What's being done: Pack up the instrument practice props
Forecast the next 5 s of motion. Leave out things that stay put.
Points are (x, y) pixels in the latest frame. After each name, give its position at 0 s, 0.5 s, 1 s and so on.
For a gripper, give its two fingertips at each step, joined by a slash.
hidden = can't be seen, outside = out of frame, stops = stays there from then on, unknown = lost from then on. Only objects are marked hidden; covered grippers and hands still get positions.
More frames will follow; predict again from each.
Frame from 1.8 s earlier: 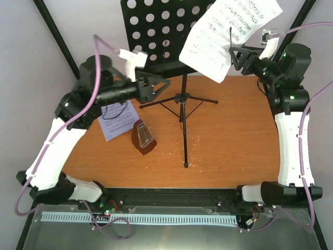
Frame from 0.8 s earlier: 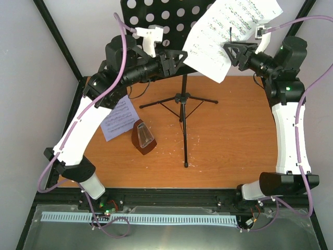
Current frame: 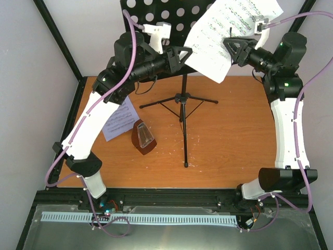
white sheet music page: (227, 33) (228, 33) (217, 41) (160, 46) (113, 86) (112, 115) (111, 119) stops
purple sheet music page: (116, 114) (116, 114) (116, 114) (116, 114) (116, 114) (121, 109) stops
robot's left gripper: (185, 50)/(191, 51) (189, 51)/(189, 51) (181, 59)/(181, 59) (121, 44)/(121, 44) (84, 83)/(84, 83) (100, 129)/(100, 129) (97, 138)/(103, 130) (88, 104)/(102, 102) (151, 105)/(162, 114) (167, 102)/(175, 109) (173, 96)/(178, 103)
robot's right gripper: (224, 41)/(228, 41) (226, 43)/(226, 43) (227, 42)/(227, 42) (228, 42)/(229, 42) (227, 44)/(230, 43) (224, 47)/(235, 45) (227, 56)/(241, 51) (222, 84)/(236, 82) (220, 88)/(234, 88) (220, 93)/(233, 93) (215, 103)/(227, 105)

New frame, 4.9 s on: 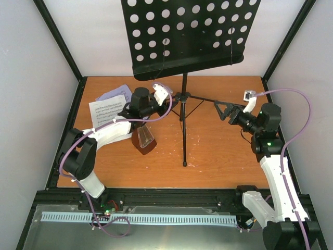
black music stand: (187, 68) (188, 68) (188, 69) (190, 72) (191, 73) (191, 73) (191, 73) (191, 72) (192, 72) stops
robot's left gripper: (172, 97)/(178, 103) (177, 97)/(180, 101) (178, 99)/(181, 102) (181, 106)/(184, 105) (175, 105)/(182, 104) (175, 104)/(182, 113) (177, 102)/(183, 109) (180, 102)/(184, 108) (182, 104)/(185, 107) (185, 107)/(187, 107) (185, 108)/(186, 103)
robot's right gripper: (215, 102)/(228, 104) (211, 112)/(221, 115) (198, 120)/(208, 122) (185, 125)/(196, 126) (186, 125)/(198, 125) (188, 127)/(200, 126) (189, 127)/(201, 127) (188, 128)/(201, 127) (188, 129)/(201, 129) stops

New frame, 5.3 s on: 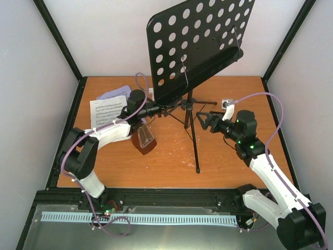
black music stand: (193, 74) (193, 74) (193, 74) (193, 74) (195, 74) (200, 75) (209, 78) (205, 96) (201, 108) (198, 115) (196, 119)
robot's left gripper: (178, 105)/(182, 98) (182, 109)/(187, 108) (189, 125)/(195, 125) (194, 127)/(196, 127) (194, 125)/(195, 126) (202, 119)/(203, 120) (208, 129)/(208, 129) (199, 139)/(200, 138) (195, 141)/(196, 140) (190, 141)/(194, 140) (181, 135)/(193, 135)
robot's right gripper: (197, 113)/(210, 113) (196, 93)/(204, 90) (190, 84)/(197, 78) (187, 82)/(189, 79) (189, 85)/(191, 82) (198, 87)/(200, 85) (205, 93)/(208, 93) (198, 110)/(201, 111) (196, 116)/(198, 117) (194, 122)/(197, 123) (189, 112)/(200, 116)

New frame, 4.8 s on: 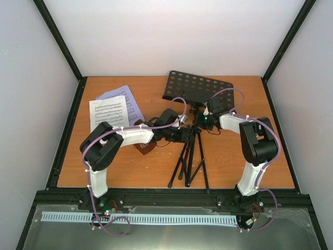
robot's left gripper: (187, 138)/(193, 138) (179, 135)/(192, 136) (176, 157)/(190, 156) (177, 161)/(189, 160) (177, 163)/(189, 161) (177, 166)/(189, 164) (182, 168)/(191, 167) (184, 167)/(195, 167) (180, 128)/(193, 133) (76, 96)/(91, 88) (76, 128)/(91, 120)
robot's right gripper: (193, 122)/(195, 123) (191, 107)/(205, 111) (196, 140)/(208, 147) (191, 149)/(202, 158) (191, 149)/(203, 157) (188, 152)/(200, 160) (188, 153)/(196, 158) (187, 154)/(196, 159) (202, 117)/(218, 123) (237, 108)/(255, 115) (236, 120)/(255, 125)

